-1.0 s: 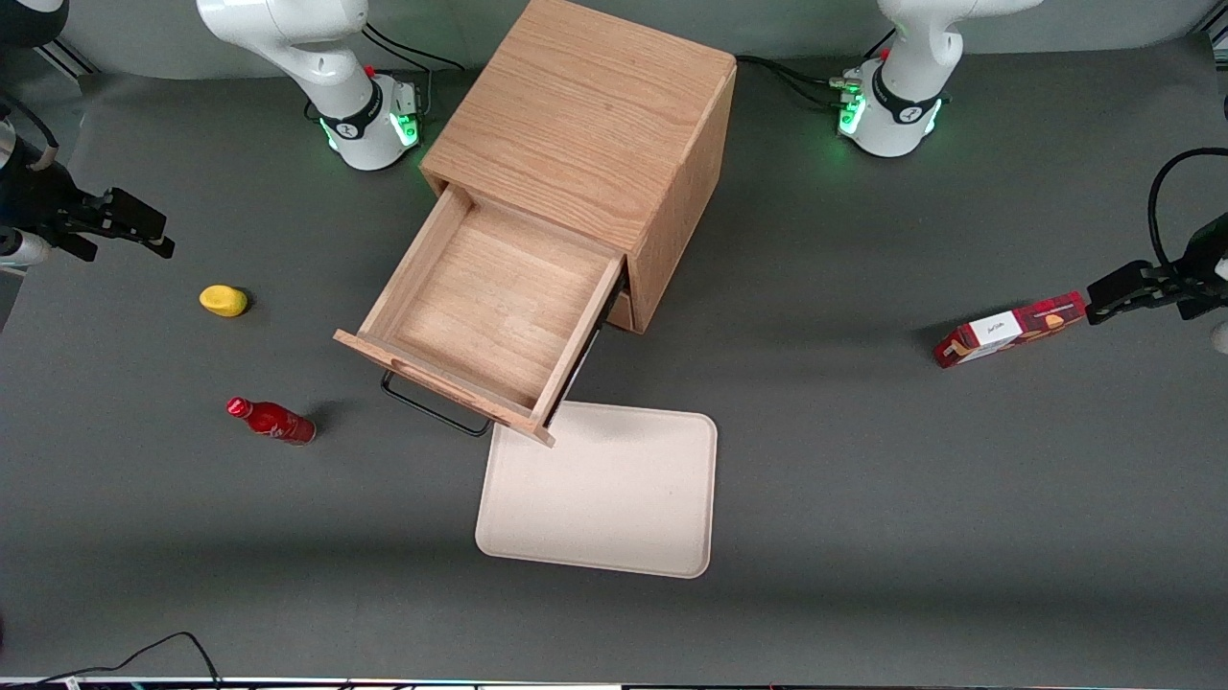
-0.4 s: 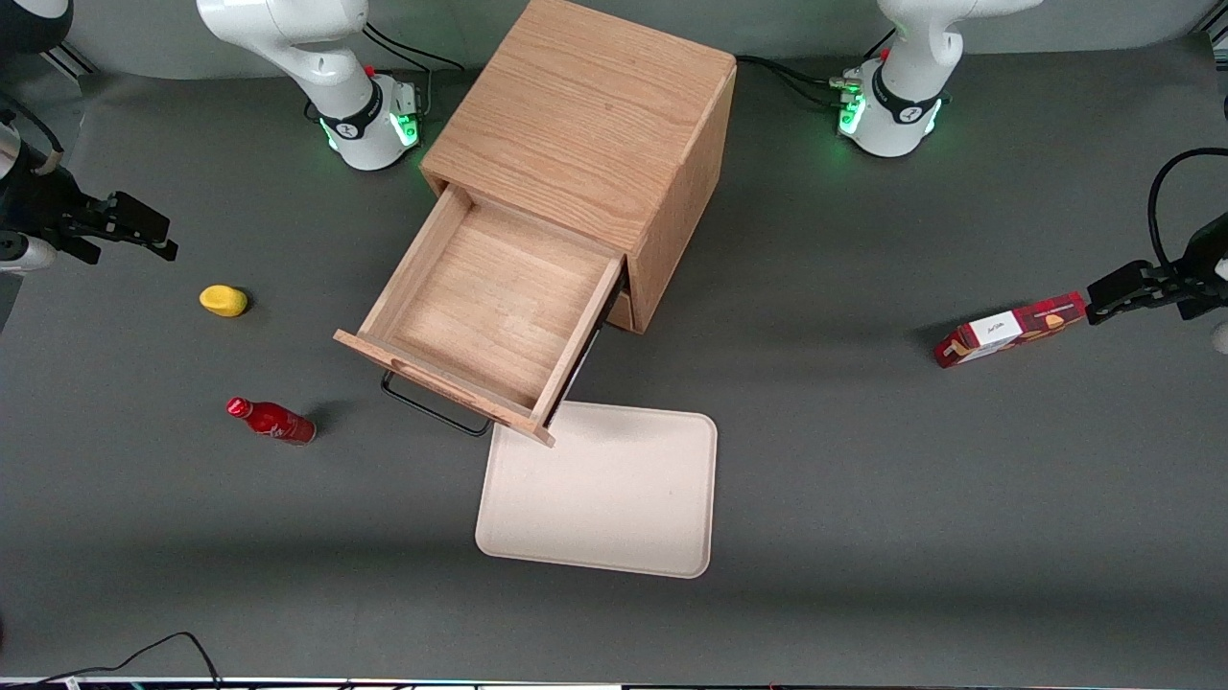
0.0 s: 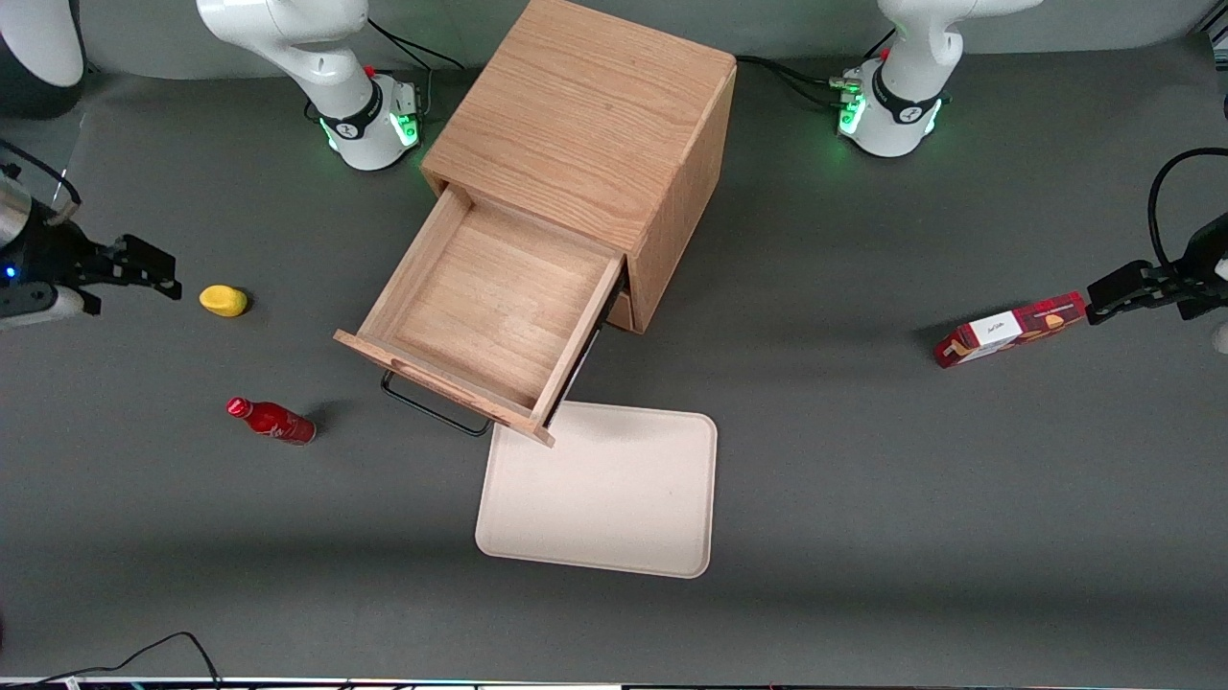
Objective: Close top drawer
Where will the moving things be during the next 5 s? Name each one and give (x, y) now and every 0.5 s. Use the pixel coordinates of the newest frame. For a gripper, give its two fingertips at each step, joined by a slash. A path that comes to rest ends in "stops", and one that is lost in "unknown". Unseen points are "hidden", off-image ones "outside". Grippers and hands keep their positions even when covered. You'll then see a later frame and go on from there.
wooden top drawer: (487, 310) (487, 310) (487, 310) (487, 310) (487, 310) (487, 310) (488, 309) (492, 302) (497, 294) (507, 273) (517, 253)
gripper: (106, 312)/(180, 297) (171, 428)/(238, 385) (300, 474)/(346, 418) (363, 474)/(398, 417) (386, 464)/(416, 409) (403, 456)/(430, 401) (411, 453)/(437, 400) (419, 449)/(444, 396) (427, 435)/(450, 382) (444, 410)/(469, 358) (457, 391)/(481, 339)

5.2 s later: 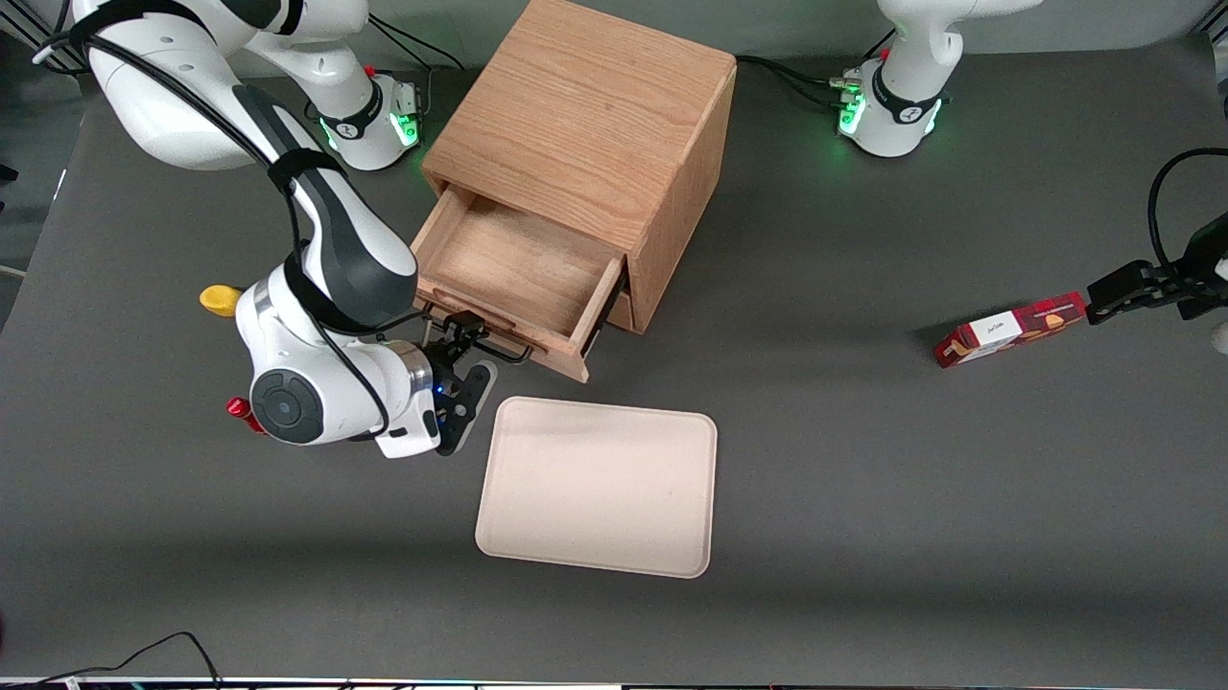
wooden top drawer: (520, 247) (530, 228) (540, 207) (551, 187) (559, 173) stops
gripper: (459, 384)/(484, 333) (469, 361)/(494, 309) (479, 336)/(504, 285) (490, 316)/(517, 266) (503, 301)/(529, 251) (507, 293)/(534, 243) (506, 292)/(533, 243) (499, 287)/(527, 236) (436, 315)/(479, 267) (290, 359)/(357, 329) (157, 373)/(231, 361)

